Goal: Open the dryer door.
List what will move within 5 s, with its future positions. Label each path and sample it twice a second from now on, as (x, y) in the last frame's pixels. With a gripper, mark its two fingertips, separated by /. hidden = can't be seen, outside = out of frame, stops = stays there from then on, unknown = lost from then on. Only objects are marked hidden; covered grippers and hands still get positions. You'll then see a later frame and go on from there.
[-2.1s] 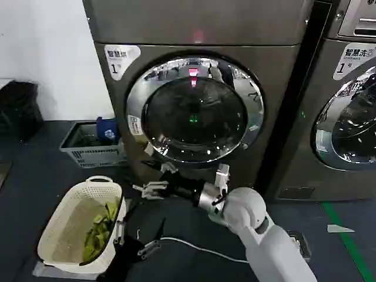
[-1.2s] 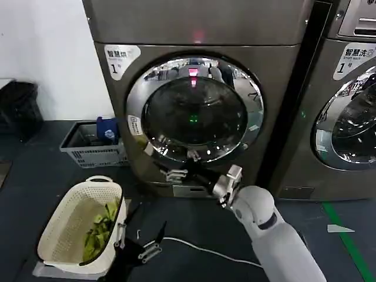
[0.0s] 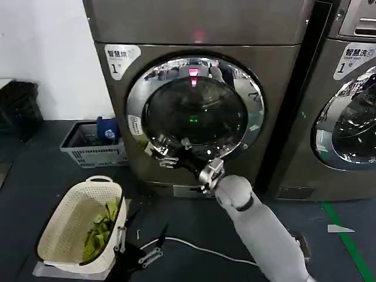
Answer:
round chrome-rimmed dryer door: (195, 110) (195, 110) (195, 110) (195, 110) (195, 110) (195, 110) (195, 111) (194, 112) (190, 115) (187, 122) (186, 132)
left gripper: (140, 207)/(168, 224) (139, 207)/(167, 223) (139, 207)/(167, 224) (139, 208)/(166, 225) (138, 209)/(166, 226) (138, 211)/(166, 227) (138, 211)/(167, 227) (138, 212)/(167, 228) (123, 211)/(153, 225) (87, 202)/(117, 213) (67, 190)/(99, 200)
right gripper: (169, 135)/(149, 153) (163, 129)/(143, 146) (160, 126)/(140, 142) (156, 123)/(137, 138) (152, 124)/(133, 138) (148, 125)/(130, 139) (144, 124)/(127, 139) (140, 124)/(123, 141) (134, 132)/(117, 152) (132, 149)/(121, 171) (137, 166)/(132, 194)

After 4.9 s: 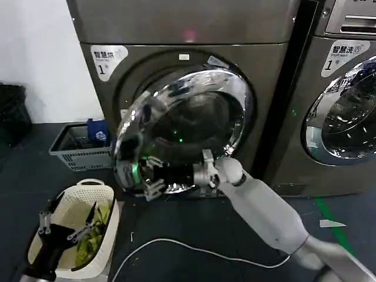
round chrome-rimmed dryer door: (184, 130) (193, 138) (201, 145) (206, 149) (205, 149) (213, 154) (237, 163) (259, 169) (284, 171) (312, 170) (327, 165)
left gripper: (64, 192)/(96, 202) (80, 185)/(110, 196) (96, 178)/(125, 191) (113, 172)/(140, 191) (132, 168)/(157, 198) (150, 172)/(176, 207) (176, 180)/(197, 211) (202, 183)/(221, 212) (232, 180)/(249, 210) (260, 174)/(276, 204) (280, 168)/(296, 196)
right gripper: (133, 163)/(127, 191) (152, 179)/(151, 205) (171, 194)/(176, 219) (195, 198)/(201, 224) (226, 186)/(227, 214) (253, 176)/(249, 203) (326, 179)/(327, 206) outside outside outside outside

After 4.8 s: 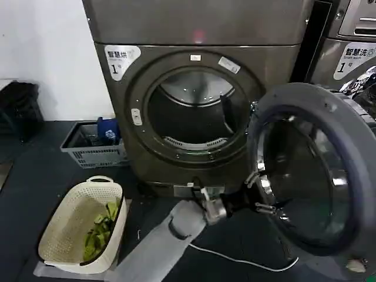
round chrome-rimmed dryer door: (324, 167) (331, 162) (335, 156) stops
left gripper: (275, 170)/(292, 199) (288, 165)/(302, 192) (283, 159)/(297, 184) (292, 171)/(308, 200) (264, 187)/(275, 218) (224, 202)/(229, 235) (168, 212)/(164, 235) (124, 222)/(118, 232) (111, 226)/(107, 233) (108, 229)/(103, 235) (106, 231)/(102, 236)

